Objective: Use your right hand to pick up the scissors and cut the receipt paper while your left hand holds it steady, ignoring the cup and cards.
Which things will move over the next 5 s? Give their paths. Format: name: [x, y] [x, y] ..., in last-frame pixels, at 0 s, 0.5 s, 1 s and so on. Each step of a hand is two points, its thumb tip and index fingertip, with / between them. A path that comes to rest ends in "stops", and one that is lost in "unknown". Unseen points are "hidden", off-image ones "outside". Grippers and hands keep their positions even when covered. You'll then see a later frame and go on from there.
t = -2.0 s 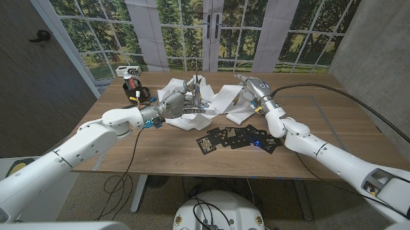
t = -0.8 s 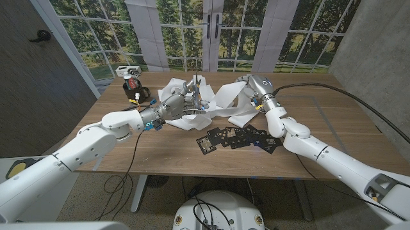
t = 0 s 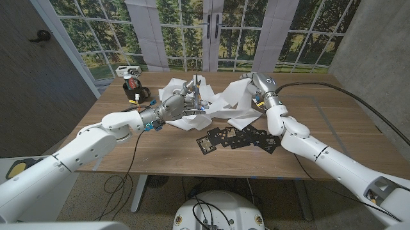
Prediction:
scissors: [197, 91] [197, 90] [201, 89] [204, 88] [206, 88] [208, 88] [209, 88] [211, 89] [212, 89] [214, 89] [216, 89]
left robot hand: [200, 81]/[202, 102] [201, 79]/[203, 101] [204, 78]/[206, 99] [207, 77]/[209, 98] [207, 80]/[211, 97] [208, 78]/[212, 97] [209, 77]/[214, 97] [209, 77]/[215, 97] [210, 76]/[216, 98] stops
right robot hand: [247, 84]/[240, 79] [250, 80]/[243, 75] [252, 75]/[246, 68] [255, 69]/[250, 62] [258, 66]/[254, 59] [255, 67]/[250, 59] [253, 69]/[246, 62] [252, 71]/[244, 64] [250, 73]/[241, 67] [249, 74]/[240, 69] [248, 75]/[238, 71]

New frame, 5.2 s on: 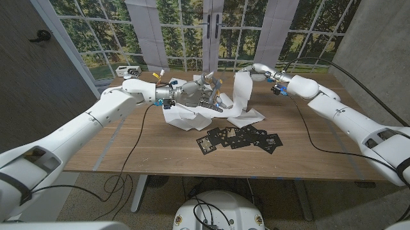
scissors: [217, 89] [218, 89] [220, 90] [221, 90] [223, 91] [224, 92] [224, 92] [225, 92] stops
left robot hand: [214, 76]/[219, 99] [215, 76]/[221, 99] [217, 76]/[222, 100] [219, 77]/[223, 101] [221, 78]/[224, 102] [222, 79]/[224, 103] [223, 79]/[225, 103] [224, 79]/[225, 103] [225, 80]/[226, 103] [227, 81]/[226, 104] [229, 85]/[226, 104]
right robot hand: [247, 75]/[238, 72] [245, 75]/[236, 72] [244, 75]/[233, 72] [243, 76]/[231, 74] [241, 76]/[228, 76] stops

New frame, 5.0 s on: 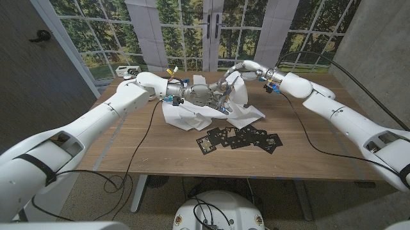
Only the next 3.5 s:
scissors: [227, 94] [227, 92] [226, 91] [226, 89] [225, 87] [222, 84] [218, 82] [214, 81]
left robot hand: [229, 85]/[226, 104] [229, 91]/[226, 103] [229, 96]/[226, 103] [228, 98]/[225, 102] [228, 96]/[225, 101] [225, 93]/[223, 99] [221, 90]/[220, 97] [218, 90]/[217, 95]

